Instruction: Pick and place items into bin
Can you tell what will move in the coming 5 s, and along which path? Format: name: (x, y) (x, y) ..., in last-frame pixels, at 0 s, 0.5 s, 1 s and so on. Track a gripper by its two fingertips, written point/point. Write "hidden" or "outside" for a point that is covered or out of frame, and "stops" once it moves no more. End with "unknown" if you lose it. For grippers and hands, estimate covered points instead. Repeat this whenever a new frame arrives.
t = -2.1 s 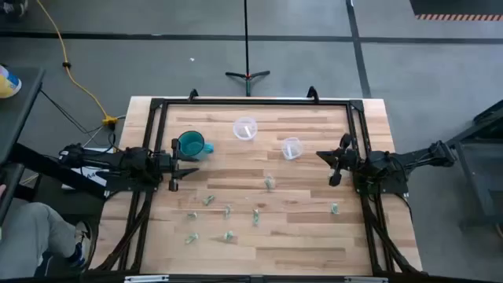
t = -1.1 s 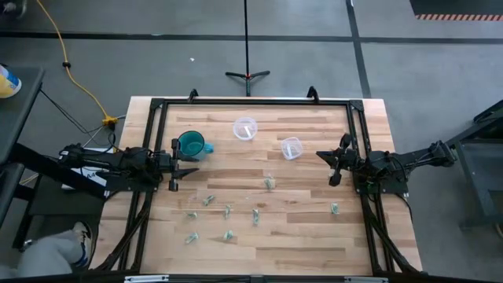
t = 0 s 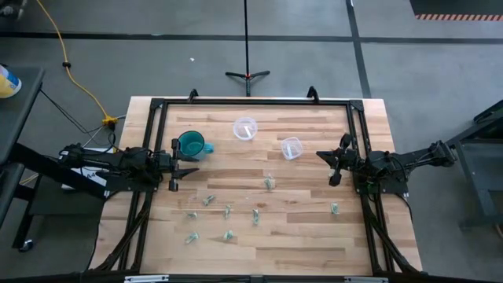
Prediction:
robot's right gripper: (317, 153)/(317, 153) (317, 153)/(317, 153) (317, 153)/(317, 153) (318, 154)/(318, 154) (313, 155)/(316, 145) (318, 170)/(322, 159) (331, 178)/(335, 170) (331, 178)/(335, 169) (329, 177)/(333, 169) (330, 176)/(332, 173) (322, 171)/(322, 171)

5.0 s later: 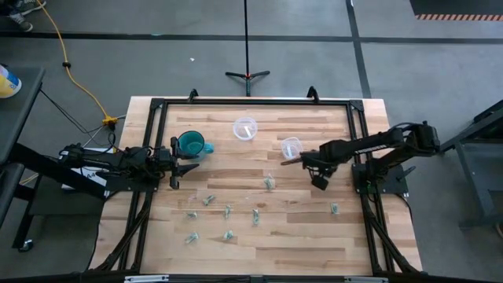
robot's right gripper: (324, 171)/(324, 171) (289, 154)/(289, 153) (286, 144)/(288, 141) (270, 165)/(271, 156) (267, 187)/(266, 176) (268, 192)/(267, 180) (270, 188)/(269, 182) (270, 180)/(270, 179) (286, 150)/(286, 150) (288, 144)/(289, 142) (286, 151)/(290, 142)

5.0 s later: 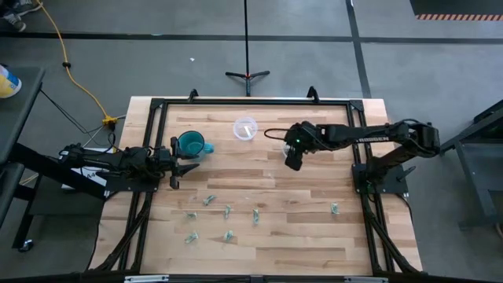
robot's right gripper: (286, 152)/(290, 144) (296, 179)/(298, 171) (312, 204)/(313, 197) (330, 216)/(335, 206) (331, 213)/(336, 204) (333, 211)/(336, 206) (313, 208)/(314, 207) (284, 172)/(284, 172) (285, 147)/(286, 146) (279, 152)/(281, 145) (266, 196)/(263, 185)

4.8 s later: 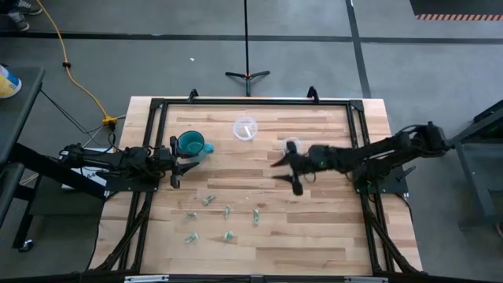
green wrapped candy: (255, 217) (255, 217) (255, 217) (257, 216) hidden hidden hidden hidden (290, 147) stops
robot's left gripper: (198, 154)/(199, 163) (198, 154)/(199, 163) (198, 154)/(199, 163) (198, 154)/(199, 163) (198, 154)/(199, 163) (198, 154)/(199, 163) (198, 154)/(199, 163) (198, 154)/(199, 163) (198, 154)/(199, 163) (198, 154)/(199, 163) (208, 164)/(205, 180)
robot's right gripper: (271, 177)/(270, 167) (260, 215)/(255, 203) (258, 223)/(252, 212) (257, 218)/(255, 215) (262, 193)/(262, 192) (289, 149)/(289, 149) (290, 148)/(292, 142) (278, 151)/(278, 146) (305, 150)/(305, 149) stops

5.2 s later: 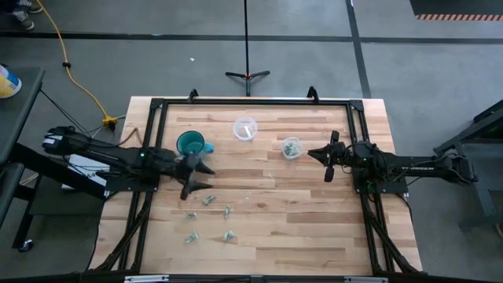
robot's left gripper: (216, 173)/(213, 186) (215, 195)/(220, 204) (211, 195)/(218, 204) (209, 200)/(216, 210) (201, 204)/(206, 216) (201, 205)/(205, 218) (203, 207)/(205, 217) (230, 191)/(230, 193) (250, 141)/(250, 143) (245, 118)/(248, 126) (250, 161)/(251, 172)

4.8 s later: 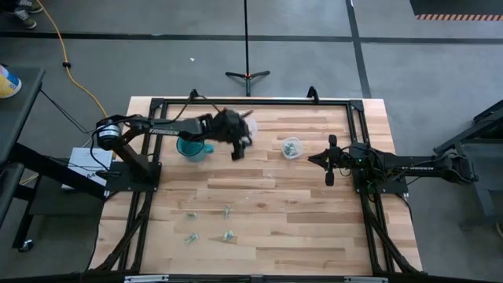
green wrapped candy: (227, 211) hidden hidden hidden hidden hidden hidden hidden (243, 132) stops
robot's left gripper: (252, 135)/(253, 146) (239, 195)/(242, 203) (228, 206)/(232, 214) (228, 205)/(232, 215) (229, 208)/(230, 213) (235, 195)/(235, 197) (250, 139)/(250, 141) (242, 119)/(246, 127) (240, 172)/(242, 180) (204, 212)/(208, 221) (194, 211)/(197, 220)

